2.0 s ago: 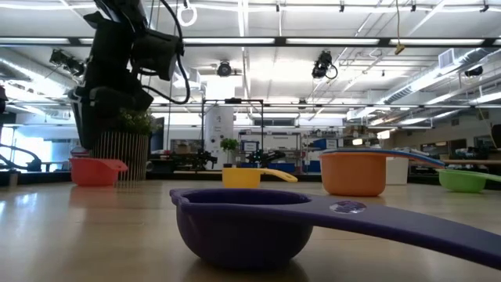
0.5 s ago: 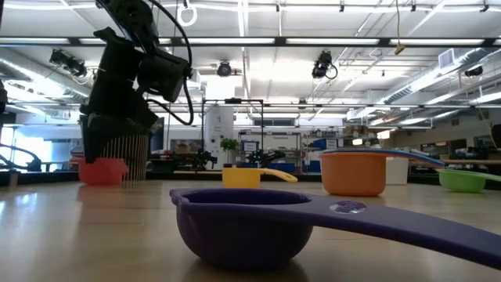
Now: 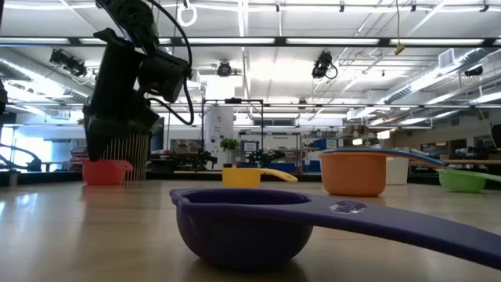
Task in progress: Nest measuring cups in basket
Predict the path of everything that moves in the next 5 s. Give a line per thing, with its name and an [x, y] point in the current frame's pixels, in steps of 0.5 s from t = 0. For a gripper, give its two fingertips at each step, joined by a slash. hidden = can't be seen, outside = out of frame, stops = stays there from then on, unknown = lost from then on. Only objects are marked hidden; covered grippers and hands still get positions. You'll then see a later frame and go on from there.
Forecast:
red measuring cup: [106, 172] [110, 172] [114, 172] [116, 171] [113, 171] [137, 145] [171, 118] [208, 93] [240, 90] [281, 91] [315, 95]
robot's left gripper: [92, 156]/[92, 159] [97, 158]/[97, 161] [104, 161]/[103, 163] [109, 164]/[108, 166] [110, 165]/[110, 165] [131, 142]/[131, 142] [170, 83]/[170, 82] [205, 68]/[205, 68] [233, 81]/[233, 81] [280, 81]/[281, 81] [311, 75]/[311, 75]

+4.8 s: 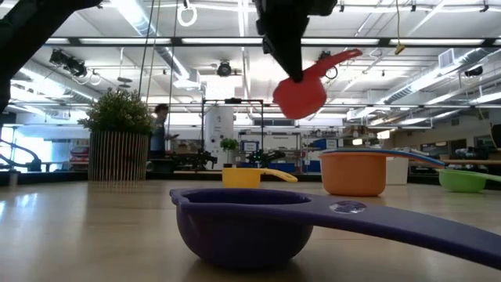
red measuring cup: [306, 92] [327, 101] [349, 110] [351, 127] [328, 149] [319, 158] stops
orange measuring cup: [358, 173] [358, 173] [358, 173] [348, 173] [326, 173] [314, 172] stops
blue measuring cup: [362, 164] [362, 164] [362, 164] [353, 164] [331, 164] [318, 164] stops
robot's left gripper: [298, 80]/[298, 80] [321, 82]/[321, 82] [348, 98]/[348, 98] [342, 129]/[342, 129] [306, 144]/[306, 144] [299, 127]/[300, 126] [280, 39]/[282, 34] outside outside [201, 52]/[202, 51] [224, 100]/[228, 98]

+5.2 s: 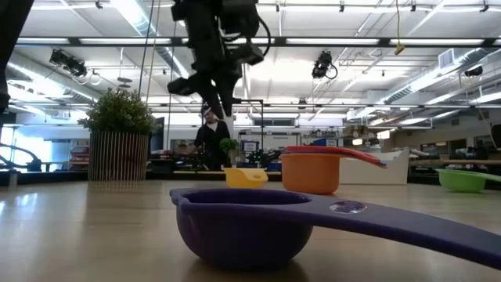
yellow measuring cup: [246, 178] [246, 178] [246, 178] [246, 178] [249, 177] [244, 151] [262, 68] [296, 59] [310, 89] [318, 122] [321, 128]
robot's left gripper: [222, 119]/[229, 116] [228, 140]/[235, 138] [220, 155]/[227, 153] [226, 171]/[234, 169] [235, 180]/[237, 179] [233, 163]/[234, 163] [242, 82]/[243, 81] [270, 62]/[272, 61] [294, 103]/[295, 102] [294, 132]/[295, 131] [291, 149]/[295, 147]

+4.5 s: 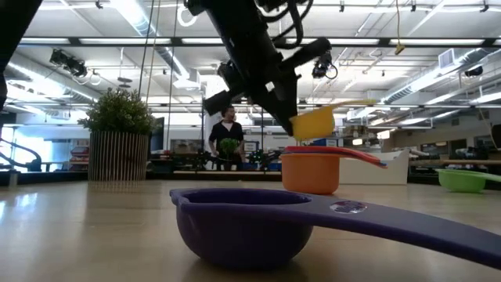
yellow measuring cup: [318, 122] [321, 128] [323, 133] [322, 140] [321, 147] [319, 154] stops
robot's left gripper: [294, 132]/[295, 131] [291, 149]/[295, 147] [296, 147]/[301, 145] [292, 151]/[297, 148] [278, 132]/[290, 126] [271, 93]/[284, 84] [251, 86]/[264, 76] [254, 100]/[266, 92] [277, 153]/[290, 148] [305, 161]/[318, 155] [321, 166]/[334, 159]
robot's right gripper: outside outside outside outside outside outside outside [365, 55]/[365, 60] [378, 112]/[379, 115] [379, 142]/[380, 145] [364, 164]/[365, 167]

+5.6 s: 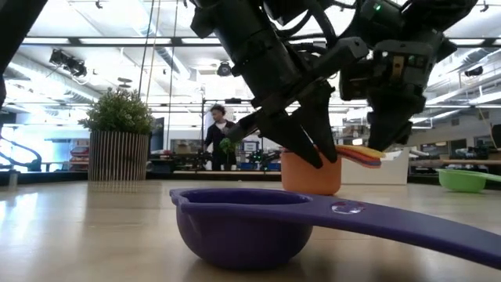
robot's left gripper: [320, 165]/[333, 159] [277, 109]/[288, 101] [139, 16]/[150, 6] outside outside outside outside outside outside outside outside
robot's right gripper: [370, 151]/[370, 154] [393, 86]/[392, 88] [409, 58]/[408, 59] [403, 57]/[402, 58] [393, 45]/[392, 46] [391, 42]/[390, 43] [379, 29]/[379, 30] [378, 28]/[378, 29] [378, 28]/[377, 29] [379, 27]/[378, 28] [382, 24]/[381, 25]

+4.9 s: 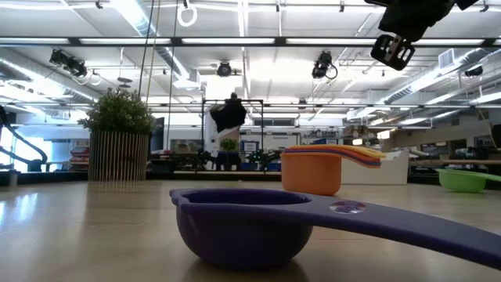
teal measuring cup: hidden hidden hidden [200, 39] [304, 93] [307, 120] [267, 123] [226, 127] [214, 155] [217, 175] [217, 175]
robot's left gripper: outside outside outside [235, 33]/[237, 32] [326, 85]/[328, 84] [326, 113]/[328, 113] [313, 106]/[315, 105] [237, 103]/[239, 103] [242, 159]/[244, 159] [235, 176]/[246, 175] [267, 120]/[280, 117]
robot's right gripper: [381, 25]/[380, 26] outside outside outside outside outside outside outside outside outside outside

